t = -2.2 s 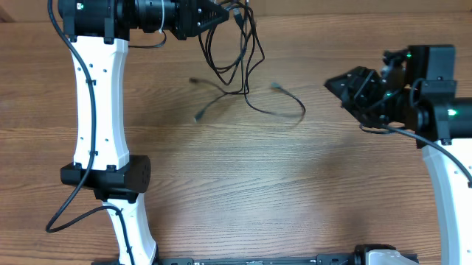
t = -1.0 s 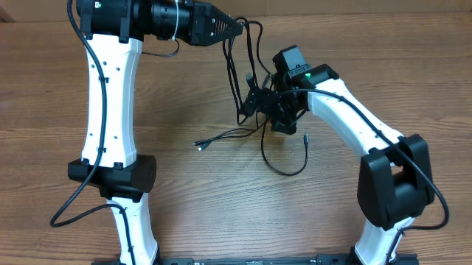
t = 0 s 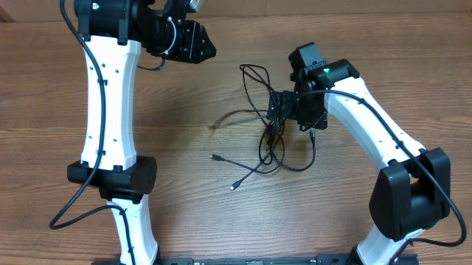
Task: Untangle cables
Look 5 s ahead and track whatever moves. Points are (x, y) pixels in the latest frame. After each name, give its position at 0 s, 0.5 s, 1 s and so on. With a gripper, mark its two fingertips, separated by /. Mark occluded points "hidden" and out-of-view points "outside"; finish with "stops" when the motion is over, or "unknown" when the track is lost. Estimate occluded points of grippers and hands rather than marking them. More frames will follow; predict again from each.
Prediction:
tangled black cables: (267, 129) (265, 129) (265, 129) (265, 131) (265, 134) (265, 136) (260, 137) (260, 138) (260, 138) (259, 137) (255, 135)
robot's left gripper: (202, 52)/(215, 52) (208, 59)/(226, 60) (228, 80)/(255, 71) (259, 93)/(269, 89) (267, 93)/(267, 93) (241, 102)/(266, 94) (224, 103)/(251, 97) (239, 108)/(265, 105) (263, 123)/(289, 127) (271, 138)/(289, 144) (237, 136)/(251, 141)
robot's right gripper: (271, 118)/(304, 124) (286, 125)/(321, 124) (279, 121)/(313, 121) (278, 120)/(313, 120) (278, 118)/(312, 118) (281, 110)/(316, 114) (298, 98)/(332, 108) (337, 90)/(369, 108) (356, 97)/(386, 117) stops

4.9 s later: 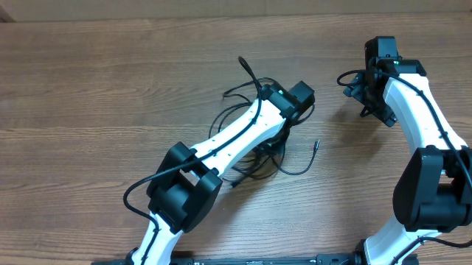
tangled black cables: (257, 135) (249, 132) (249, 132) (249, 131) (249, 131) (249, 131) (249, 131) (249, 131) (249, 131) (245, 131) (240, 132)
robot's left gripper: (248, 141)/(259, 146) (189, 128)/(211, 131) (207, 95)/(235, 94) (255, 133)/(265, 135) (269, 154)/(284, 161) (235, 157)/(245, 162) (224, 151)/(231, 153) (221, 118)/(239, 122) (213, 125)/(220, 126) (184, 142)/(193, 144) (169, 143)/(186, 143)

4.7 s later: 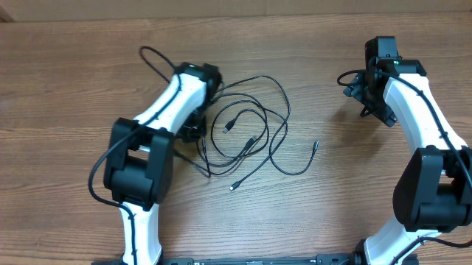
robot's left gripper: (170, 141)/(181, 142) (176, 143)/(194, 141) (205, 128)/(205, 128) (224, 127)/(238, 127) (246, 138)/(259, 140) (246, 139)/(270, 146) (246, 138)/(262, 143) (255, 150)/(255, 150) (256, 152)/(269, 156) (247, 148)/(261, 153) (250, 141)/(273, 149)

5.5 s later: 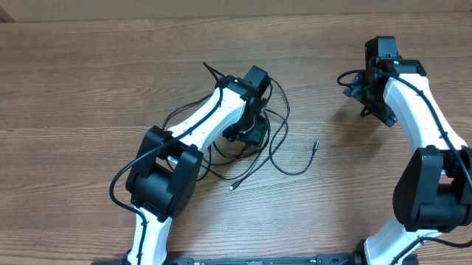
robot's left gripper: (239, 138)/(258, 143) (233, 150)/(246, 154) (206, 148)/(215, 151) (207, 137)/(220, 140) (229, 107)/(230, 107) (224, 103)/(248, 106) (222, 99)/(241, 106) (247, 104)/(256, 111) (255, 99)/(263, 112) (258, 103)/(263, 116) (260, 99)/(265, 115)

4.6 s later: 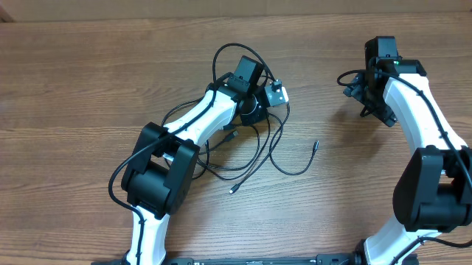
tangled black cables: (235, 133) (235, 133) (235, 133) (236, 133) (238, 131) (238, 125) (233, 121) (234, 126) (235, 128) stops
robot's left gripper: (259, 101)/(263, 114) (260, 101)/(265, 115) (259, 106)/(263, 116) (262, 109)/(263, 112) (264, 106)/(264, 106) (264, 51)/(264, 51) (211, 21)/(212, 22) (221, 86)/(221, 86) (233, 91)/(233, 91) (240, 93)/(240, 93) (231, 90)/(248, 106)

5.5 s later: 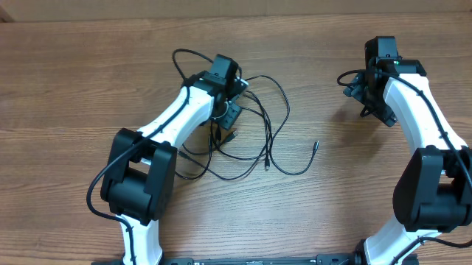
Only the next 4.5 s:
robot's left gripper: (215, 110)/(231, 119) (219, 108)/(230, 114) (219, 107)/(230, 116) (221, 106)/(229, 115) (225, 110)/(225, 110) (220, 106)/(221, 106) (226, 101)/(226, 101) (219, 99)/(234, 107) (216, 109)/(228, 111) (214, 116)/(230, 117)

